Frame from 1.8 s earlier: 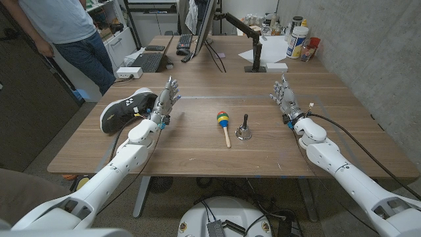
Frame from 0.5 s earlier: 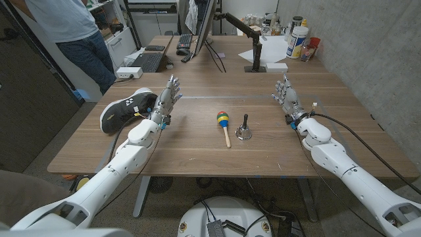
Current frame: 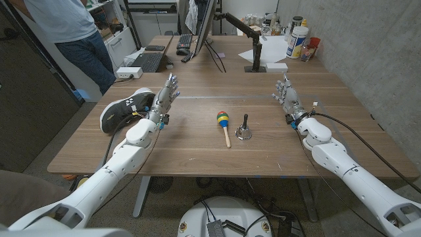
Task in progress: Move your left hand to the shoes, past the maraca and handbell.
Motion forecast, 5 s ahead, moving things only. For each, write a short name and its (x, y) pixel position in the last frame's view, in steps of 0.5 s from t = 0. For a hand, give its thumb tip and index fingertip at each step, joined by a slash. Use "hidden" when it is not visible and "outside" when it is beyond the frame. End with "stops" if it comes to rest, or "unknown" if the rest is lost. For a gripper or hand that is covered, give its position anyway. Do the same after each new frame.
left robot hand: (171, 74)/(176, 76) (171, 72)/(175, 74) (172, 72)/(172, 73) (173, 71)/(170, 70) (173, 71)/(167, 67) (172, 70)/(165, 65) (173, 70)/(163, 64) (172, 71)/(161, 64) (171, 71)/(158, 64) (170, 72)/(156, 64) (167, 73)/(153, 65)

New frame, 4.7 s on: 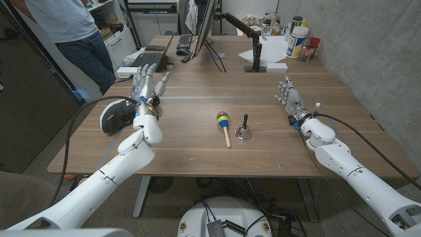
left robot hand: (169, 72)/(155, 64) (166, 74)/(152, 65) (164, 75)/(149, 66) (161, 76)/(146, 67) (160, 77)/(145, 69) (158, 79)/(143, 69) (156, 80)/(141, 71) (154, 81)/(138, 73) (152, 82)/(136, 74) stops

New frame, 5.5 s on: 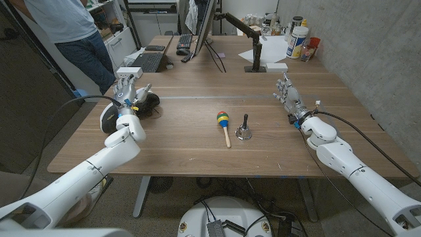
left robot hand: (151, 84)/(135, 77) (151, 85)/(135, 78) (151, 87)/(136, 79) (151, 89)/(137, 81) (151, 91)/(138, 83) (150, 92)/(137, 84) (150, 92)/(136, 84) (150, 93)/(136, 85) stops

